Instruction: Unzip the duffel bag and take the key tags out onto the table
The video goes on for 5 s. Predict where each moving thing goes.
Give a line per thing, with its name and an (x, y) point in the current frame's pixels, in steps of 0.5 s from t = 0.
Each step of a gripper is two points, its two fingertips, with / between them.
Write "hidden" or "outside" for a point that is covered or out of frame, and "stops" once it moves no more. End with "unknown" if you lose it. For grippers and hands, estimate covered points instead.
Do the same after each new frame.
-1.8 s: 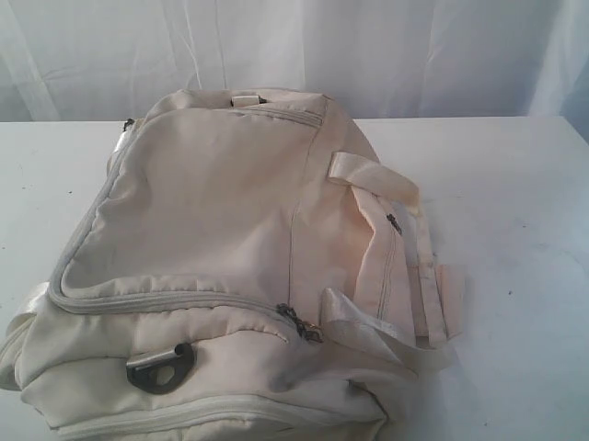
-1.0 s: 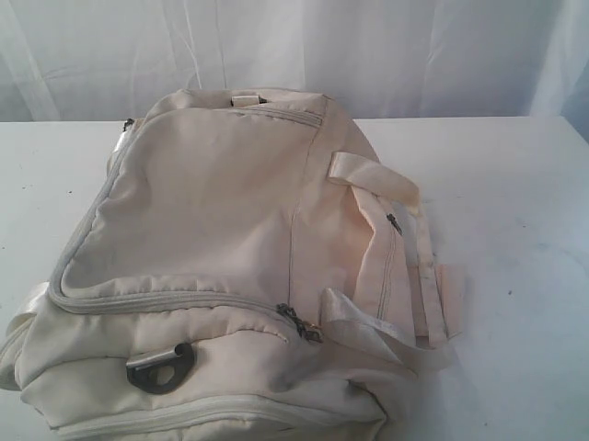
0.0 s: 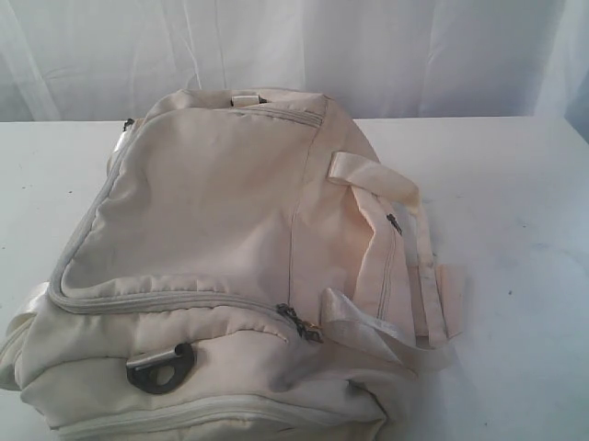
robot's left gripper: outside outside outside outside (26, 281)/(65, 284) (27, 309)/(67, 310) (36, 324)/(66, 326) (39, 324)/(62, 325) (33, 324)/(72, 327) (41, 376)/(83, 380) (55, 375)/(61, 375)
robot's right gripper: outside outside outside outside outside (466, 67)/(466, 67) (394, 18)/(394, 18) (357, 76)/(412, 65) (317, 83)/(362, 73) (281, 102)/(323, 89) (299, 108)/(330, 107)

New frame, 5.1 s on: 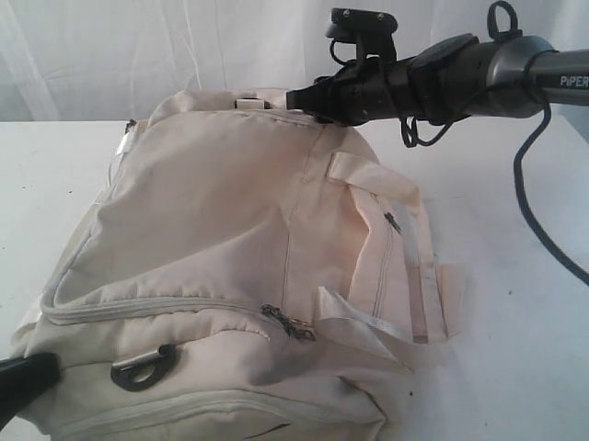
beige duffel bag: (229, 282) (214, 278) (202, 289) (195, 282) (190, 277) (193, 284) (195, 279) stops
robot's left gripper: (52, 372)/(58, 373) outside outside outside (31, 77)/(40, 76) outside/(55, 34) outside/(56, 89) (5, 185)/(66, 173) outside outside/(26, 258) (5, 280)/(14, 274)
robot's right gripper: (306, 109)/(325, 109) (314, 90)/(323, 90) (382, 140)/(390, 136) (418, 143)/(427, 140) (402, 191)/(411, 189) (394, 176)/(403, 175) (395, 147)/(405, 146) (396, 144)/(406, 143) (396, 143)/(406, 142) (397, 134)/(407, 133) (397, 134)/(407, 133)

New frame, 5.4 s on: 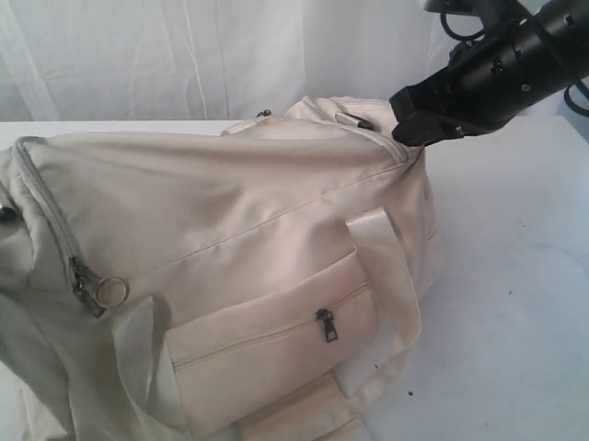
beige duffel bag: (198, 275) (197, 272) (197, 269) (196, 258) (195, 253) stops
robot's left gripper: outside outside outside outside outside/(1, 128) outside/(5, 129) outside/(10, 128) (4, 131)/(16, 128) stops
robot's right gripper: (396, 140)/(406, 139) (394, 159)/(404, 158) (393, 174)/(402, 172) (350, 188)/(393, 189) (320, 102)/(360, 101) (160, 136)/(207, 114) (112, 231)/(160, 199) (99, 246)/(139, 210) (89, 246)/(124, 214) (84, 227)/(122, 199) (94, 247)/(124, 223)

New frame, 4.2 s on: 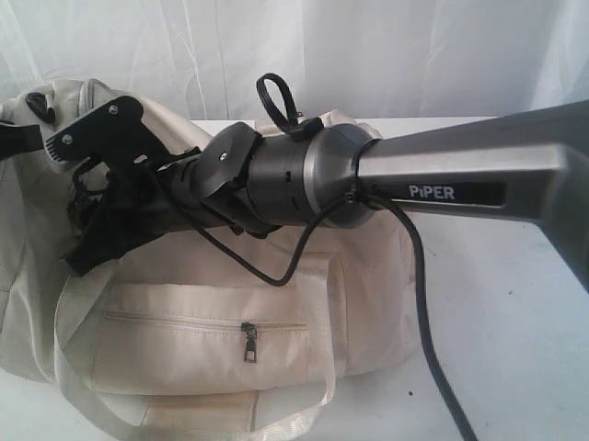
robot's left gripper: (5, 130)/(16, 128) (5, 130)/(17, 128) (7, 131)/(19, 128) (7, 131)/(19, 128) (6, 130)/(18, 128) (16, 131)/(27, 129) (28, 133)/(40, 131) (51, 138)/(62, 136) (54, 138)/(65, 138) (41, 130)/(66, 139) (64, 117)/(126, 158)
robot's right gripper: (85, 229)/(123, 199) (83, 231)/(120, 203) (97, 245)/(124, 224) (105, 233)/(117, 224) (99, 217)/(100, 216) (105, 166)/(106, 165) (128, 120)/(129, 120) (131, 68)/(132, 67) (161, 69)/(162, 69) (153, 73)/(154, 73) (147, 83)/(148, 83)

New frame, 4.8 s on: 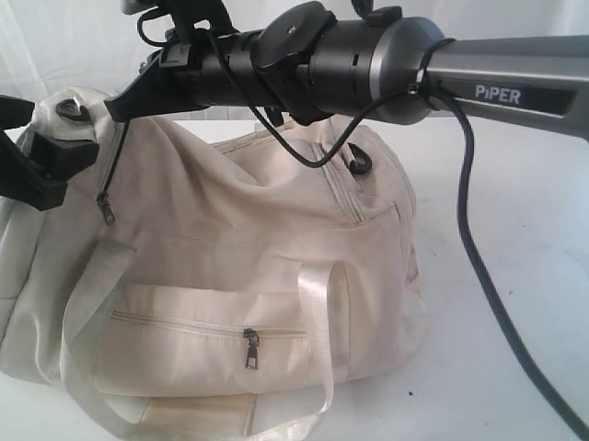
beige duffel bag: (202, 255) (202, 255) (201, 255) (201, 255) (200, 254) (197, 252) (192, 250) (188, 248) (185, 247) (188, 250) (189, 251)
robot's left gripper: (39, 118)/(106, 151) (64, 113)/(127, 157) (65, 139)/(128, 172) (80, 148)/(91, 154) (74, 150)/(85, 153) (47, 128)/(58, 126) (45, 125)/(56, 123) outside outside (6, 98)/(80, 124) (88, 123)/(143, 165)
robot's right gripper: (151, 79)/(152, 78) (142, 77)/(143, 77) (128, 76)/(129, 76) (125, 68)/(126, 67) (141, 62)/(142, 62) (129, 56)/(130, 56) (166, 84)/(167, 84) (173, 90)/(174, 89) (153, 78)/(154, 77) (142, 77)/(143, 76) (133, 79)/(134, 78)

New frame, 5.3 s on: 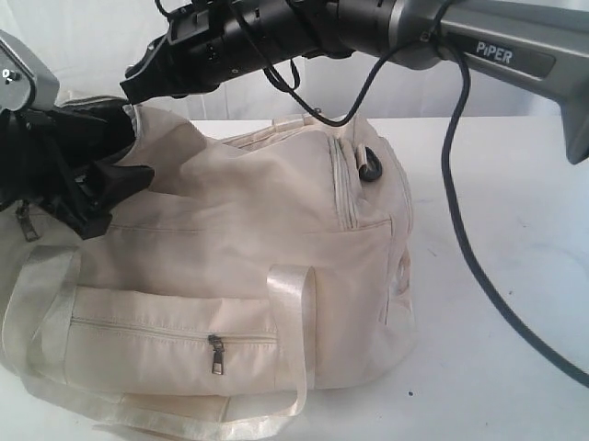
robot's left gripper: (110, 137)/(160, 177) (111, 147)/(143, 162) (99, 161)/(105, 163) (30, 130)/(36, 130) (11, 134)/(18, 135) (14, 132)/(21, 133) (3, 137)/(10, 137) (19, 126)/(26, 128) (16, 100)/(76, 141) (110, 85)/(158, 122) (110, 115)/(118, 120)
robot's right gripper: (133, 80)/(134, 79) (134, 77)/(135, 77) (153, 76)/(153, 76) (160, 86)/(161, 86) (170, 105)/(171, 105) (186, 113)/(187, 112) (191, 117)/(192, 116) (197, 103)/(199, 103) (183, 85)/(184, 85) (176, 93)/(177, 92) (175, 93)/(176, 93)

